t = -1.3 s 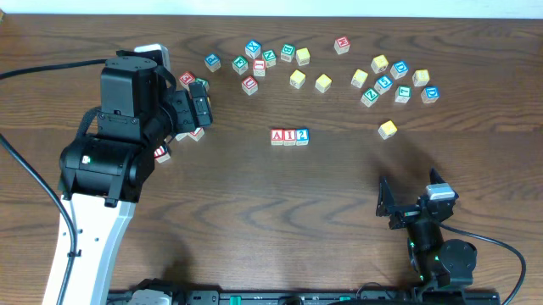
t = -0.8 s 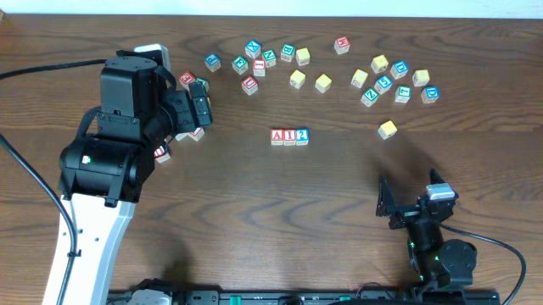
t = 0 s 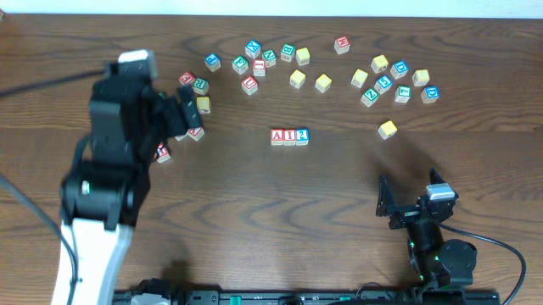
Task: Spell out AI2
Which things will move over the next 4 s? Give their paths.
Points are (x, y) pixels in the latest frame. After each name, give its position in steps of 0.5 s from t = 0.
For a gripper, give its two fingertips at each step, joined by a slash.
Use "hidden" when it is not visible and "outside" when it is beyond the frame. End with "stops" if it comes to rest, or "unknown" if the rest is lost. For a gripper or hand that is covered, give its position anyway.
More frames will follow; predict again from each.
robot's left gripper: (135, 95)/(185, 88) (127, 160)/(175, 156) (137, 179)/(181, 177) (130, 175)/(176, 173) stops

